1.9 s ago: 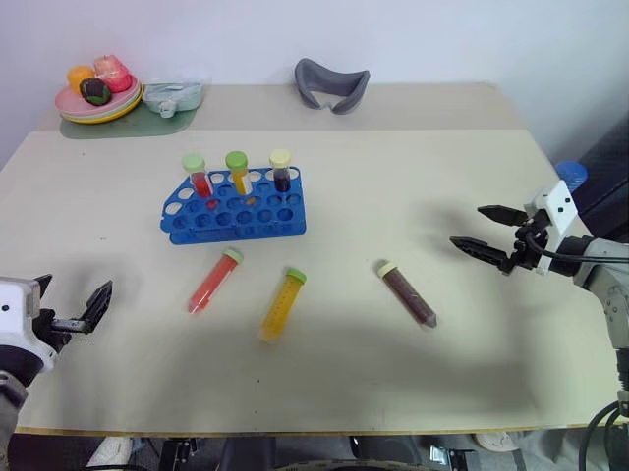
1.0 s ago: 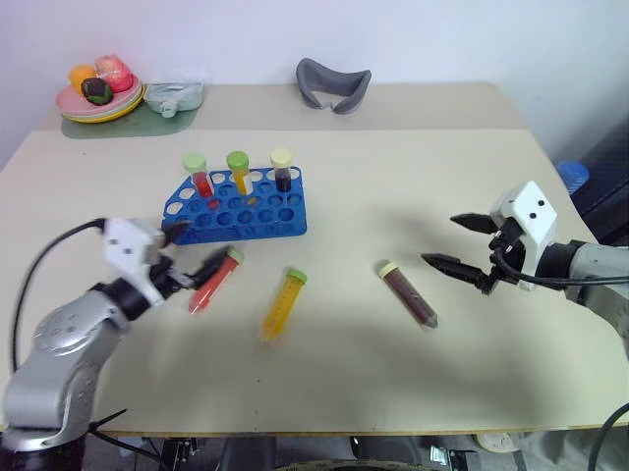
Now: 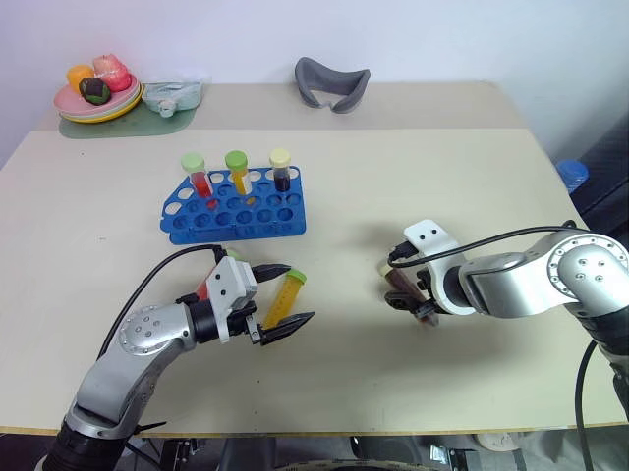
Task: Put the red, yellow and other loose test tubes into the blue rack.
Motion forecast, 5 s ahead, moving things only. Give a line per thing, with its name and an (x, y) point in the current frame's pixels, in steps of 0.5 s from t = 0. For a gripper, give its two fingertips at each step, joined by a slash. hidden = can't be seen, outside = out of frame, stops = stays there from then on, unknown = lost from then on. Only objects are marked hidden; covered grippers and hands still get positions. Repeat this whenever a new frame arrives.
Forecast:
dark brown test tube with cream cap: (408, 295) (408, 295) (408, 294) (407, 292) (338, 238) (269, 184) (274, 184) (271, 190) (274, 202) stops
left gripper: (292, 267)/(314, 313) (290, 265)/(316, 309) (289, 262)/(314, 306) (288, 260)/(313, 304) (231, 241)/(266, 269) (174, 223)/(218, 235) (194, 233)/(235, 247) (210, 243)/(250, 261) (213, 246)/(254, 265) (215, 231)/(255, 253) (240, 226)/(277, 255)
right gripper: (417, 276)/(385, 296) (409, 275)/(381, 288) (408, 274)/(385, 286) (405, 272)/(387, 283) (341, 218)/(319, 229) (277, 164)/(252, 176) (281, 163)/(255, 172) (279, 170)/(253, 179) (278, 161)/(243, 181) (327, 160)/(295, 195) (353, 219)/(337, 265)

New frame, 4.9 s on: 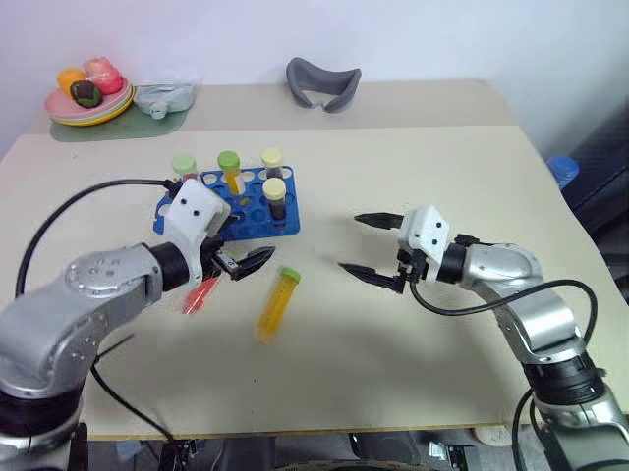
dark brown test tube with cream cap: (276, 204) (278, 204) (282, 204) (284, 204) (284, 204) (284, 204) (284, 204) (286, 204) stops
yellow test tube with green cap: (276, 305) (278, 305) (262, 299) (247, 293) (240, 289) (238, 287) (239, 287) (232, 255) (219, 203) (226, 180) (248, 181)
red test tube with light green cap: (207, 282) (209, 282) (212, 281) hidden (206, 279) (207, 279) (207, 280) (204, 276) (197, 269) (195, 267) hidden
left gripper: (238, 217)/(275, 247) (249, 262)/(283, 284) (246, 283)/(280, 300) (241, 281)/(265, 293) (237, 276)/(256, 285) (236, 274)/(255, 283) (237, 273)/(255, 281) (226, 241)/(247, 248) (209, 187)/(234, 194) (213, 165)/(240, 169) (235, 168)/(261, 171)
right gripper: (354, 217)/(337, 263) (350, 226)/(335, 274) (343, 232)/(329, 282) (339, 235)/(325, 285) (338, 235)/(324, 286) (338, 235)/(324, 286) (337, 236)/(323, 286) (336, 238)/(323, 288) (335, 240)/(322, 290) (334, 239)/(320, 289) (334, 238)/(318, 286)

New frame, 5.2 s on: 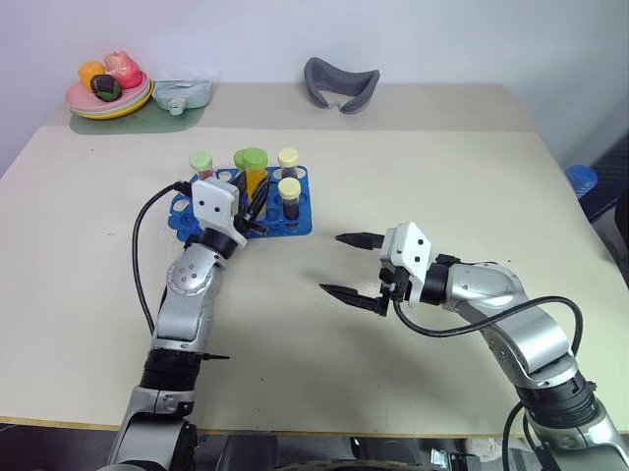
yellow test tube with green cap: (258, 184) (250, 185) (245, 187) (245, 195) (245, 202) (245, 207) (242, 207) (238, 207) stops
red test tube with light green cap: hidden hidden hidden hidden hidden (198, 270) (196, 271) (193, 272) (189, 273) (178, 281) (160, 254)
left gripper: (245, 171)/(271, 174) (237, 173)/(262, 175) (227, 174)/(253, 178) (200, 176)/(236, 187) (172, 178)/(219, 197) (165, 207)/(211, 229) (176, 229)/(213, 247) (187, 251)/(216, 265) (188, 257)/(208, 267) (178, 263)/(198, 273) (156, 236)/(180, 244)

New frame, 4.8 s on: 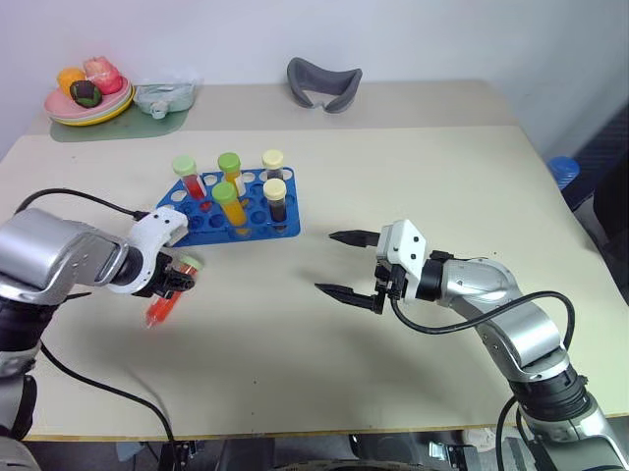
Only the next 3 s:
red test tube with light green cap: (171, 291) (143, 199) (167, 181) (189, 193) stops
left gripper: (172, 274)/(194, 284) (132, 180)/(159, 184) (149, 166)/(178, 167) (171, 180)/(200, 180) (172, 182)/(201, 181) stops

